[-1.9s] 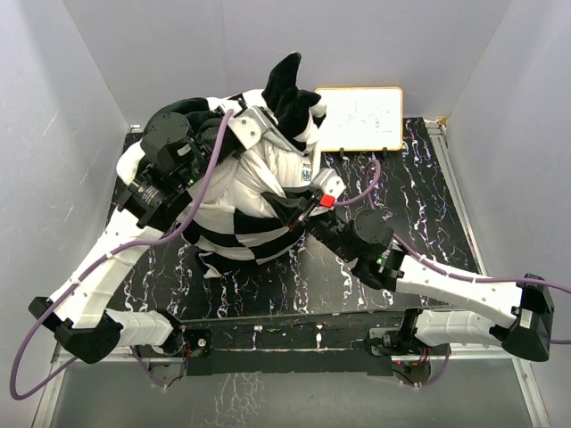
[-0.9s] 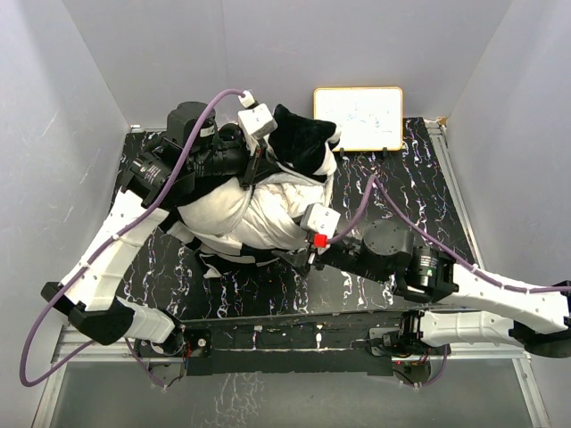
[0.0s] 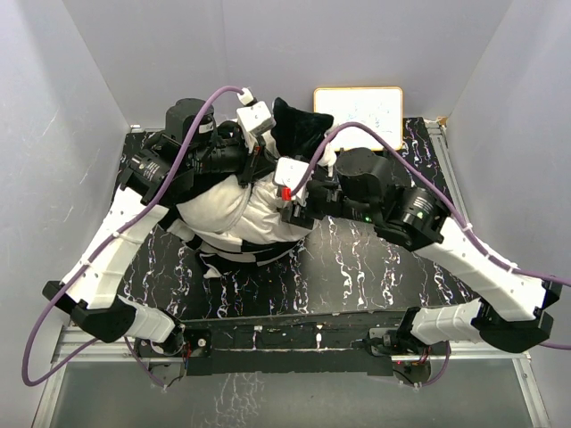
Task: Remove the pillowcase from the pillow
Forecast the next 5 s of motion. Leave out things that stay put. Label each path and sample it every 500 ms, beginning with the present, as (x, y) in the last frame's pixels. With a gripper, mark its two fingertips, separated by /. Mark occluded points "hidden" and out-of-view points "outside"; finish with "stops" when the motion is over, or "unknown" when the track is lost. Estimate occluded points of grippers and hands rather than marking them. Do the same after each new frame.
white pillow: (244, 193) (240, 190) (234, 187) (232, 192) (236, 200) (247, 210) (252, 203) (249, 185) (250, 183) (252, 181) (250, 170)
black and white checkered pillowcase: (244, 185) (241, 184) (236, 183) (232, 187) (230, 193) (241, 201) (245, 196) (244, 187) (246, 187) (248, 185) (247, 178)
robot's left gripper: (281, 168)/(282, 170) (280, 170)/(280, 172) (270, 172)/(271, 173) (261, 157)/(262, 158) (263, 138)/(264, 139) (258, 142)/(260, 143) (266, 145)/(267, 146) (243, 113)/(245, 114) (255, 123)/(256, 124) (258, 126)/(259, 127) (255, 117)/(256, 118)
robot's right gripper: (277, 209)/(284, 180) (274, 207)/(281, 170) (252, 194)/(254, 189) (234, 213)/(236, 209) (234, 244)/(237, 240) (248, 275)/(252, 271) (279, 278)/(289, 262) (261, 260)/(284, 210) (216, 208)/(236, 158) (231, 210)/(239, 168) (247, 177)/(248, 172)

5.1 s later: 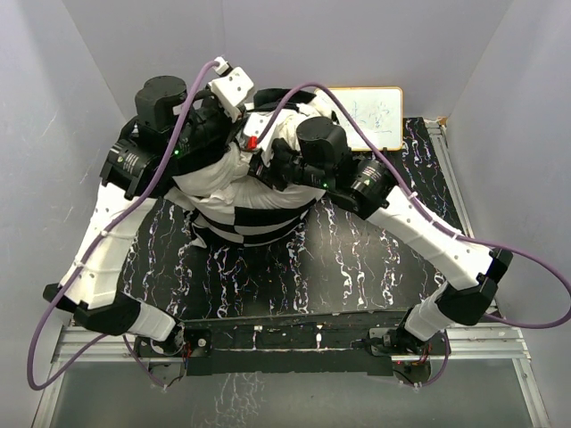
white pillow: (250, 167) (252, 164) (260, 159) (264, 147) (259, 144) (259, 144) (259, 144) (260, 143) (262, 135) (259, 136) (255, 139)
black and white checkered pillowcase: (246, 176) (249, 171) (253, 168) (253, 150) (246, 141) (246, 142) (247, 141) (250, 140) (255, 133) (252, 137) (249, 143)
robot's left gripper: (250, 114)/(251, 116) (230, 114)/(231, 116) (217, 76)/(245, 103) (166, 51)/(216, 99) (213, 127)/(234, 163) (201, 108)/(229, 140) (210, 101)/(236, 130) (212, 94)/(239, 122) (208, 65)/(232, 87) (179, 38)/(205, 56) (167, 50)/(187, 59)
robot's right gripper: (248, 169)/(250, 164) (254, 170)/(257, 165) (276, 159)/(279, 155) (249, 135)/(254, 132) (244, 134)/(249, 132) (244, 136)/(249, 134) (245, 140)/(250, 138) (246, 138)/(251, 136) (248, 128)/(253, 127) (247, 133)/(252, 131) (260, 154)/(265, 151)

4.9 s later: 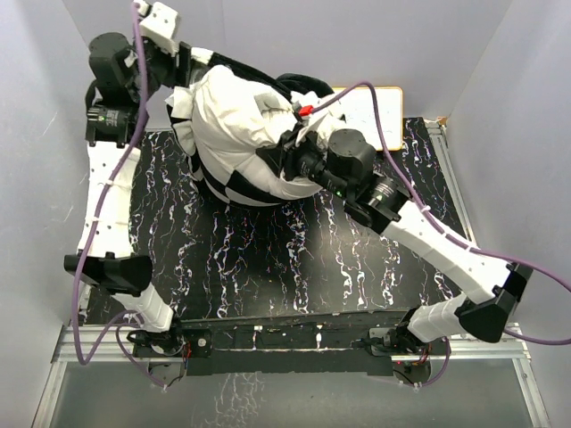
white pillow: (255, 137) (254, 150) (246, 144) (270, 114) (295, 100) (296, 116) (299, 121) (300, 123) (292, 126) (289, 131) (288, 135)
black and white checkered pillowcase: (249, 141) (249, 157) (243, 153) (263, 143) (280, 132) (279, 147) (282, 150) (283, 152) (278, 157) (275, 165) (274, 173)
robot's left gripper: (168, 43)/(190, 54) (182, 123)/(194, 129) (144, 92)/(177, 107) (128, 50)/(166, 69) (163, 111)/(188, 126) (186, 160)/(205, 175) (197, 146)/(212, 171) (203, 101)/(221, 118) (209, 81)/(226, 83) (220, 116)/(226, 117) (220, 129)/(225, 130)
robot's right gripper: (259, 152)/(263, 149) (261, 163)/(265, 159) (256, 148)/(260, 144) (271, 93)/(277, 91) (311, 64)/(314, 64) (314, 89)/(316, 88) (317, 95)/(319, 95) (318, 100)/(321, 99) (305, 104)/(308, 104) (303, 110)/(306, 109) (309, 106)/(313, 105)

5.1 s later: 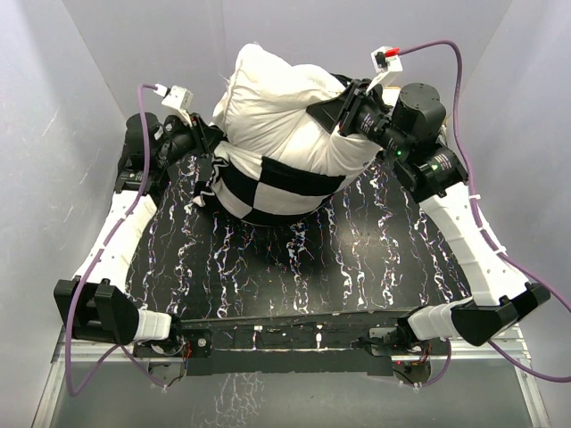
white pillow: (287, 136) (284, 128) (260, 134) (242, 143) (242, 138) (244, 128) (245, 124) (252, 123) (262, 121) stops
black and white checkered pillowcase: (274, 175) (271, 171) (256, 167) (246, 167) (248, 165) (252, 160) (253, 158) (254, 160) (255, 163) stops
robot's left gripper: (220, 133)/(224, 134) (187, 102)/(218, 118) (160, 68)/(199, 109) (191, 83)/(213, 127) (220, 104)/(222, 106) (194, 84)/(196, 86) (194, 85)/(196, 87) (202, 85)/(204, 87) (212, 76)/(214, 77) (215, 77)/(217, 78) (225, 84)/(226, 86)
robot's right gripper: (311, 106)/(315, 106) (306, 96)/(310, 96) (238, 100)/(242, 98) (209, 135)/(211, 132) (239, 129)/(253, 114) (361, 103)/(374, 105) (300, 122)/(308, 125) (305, 116)/(311, 119) (321, 139)/(323, 140) (330, 143)/(337, 146) (292, 93)/(321, 67)

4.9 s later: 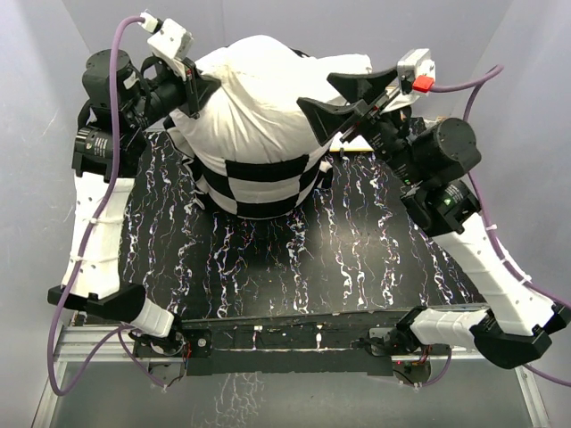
white pillow: (261, 119) (265, 130) (263, 135) (259, 140) (259, 139) (291, 139) (314, 141) (315, 143) (307, 136) (276, 177) (298, 223)
black and white checkered pillowcase: (256, 164) (256, 168) (256, 169) (254, 168) (254, 167) (271, 159) (283, 153) (284, 154) (270, 150) (231, 187) (260, 227)
robot's left gripper: (220, 79)/(222, 80) (242, 108)/(244, 109) (243, 115)/(244, 116) (241, 128)/(243, 129) (226, 95)/(242, 114) (187, 131)/(218, 149) (196, 152)/(217, 167) (222, 158)/(228, 164) (199, 87)/(200, 88) (186, 105)/(188, 106) (176, 150)/(200, 173)
robot's right gripper: (298, 96)/(327, 74) (236, 148)/(254, 109) (233, 133)/(251, 86) (235, 157)/(249, 114) (233, 132)/(235, 127) (323, 117)/(326, 114) (333, 129)/(336, 127) (326, 141)/(328, 138) (337, 101)/(339, 101) (359, 146)/(362, 148) (388, 188)/(391, 190)

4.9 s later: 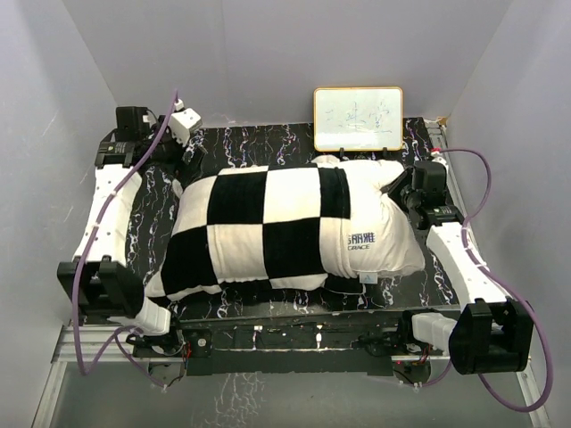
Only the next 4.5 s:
white pillow: (296, 224) (312, 220) (317, 221) (314, 215) (309, 207) (304, 200) (300, 197) (289, 200) (291, 205) (291, 205)
black and white checkered pillowcase: (257, 227) (279, 225) (284, 225) (280, 218) (274, 209) (267, 200) (262, 201) (252, 206) (256, 213) (256, 212)
robot's left gripper: (180, 152)/(203, 172) (166, 184)/(183, 208) (181, 250)/(187, 272) (187, 254)/(196, 278) (187, 253)/(188, 254) (154, 229)/(155, 230) (130, 186)/(149, 205) (202, 168)/(217, 178) (218, 196)/(222, 205) (217, 197)/(220, 204)
robot's right gripper: (383, 189)/(386, 192) (415, 183)/(418, 185) (425, 181)/(428, 184) (424, 193)/(427, 196) (418, 185)/(421, 187) (405, 170)/(407, 173) (387, 165)/(389, 167) (369, 153)/(372, 154) (357, 130)/(384, 132) (345, 138)/(373, 143)

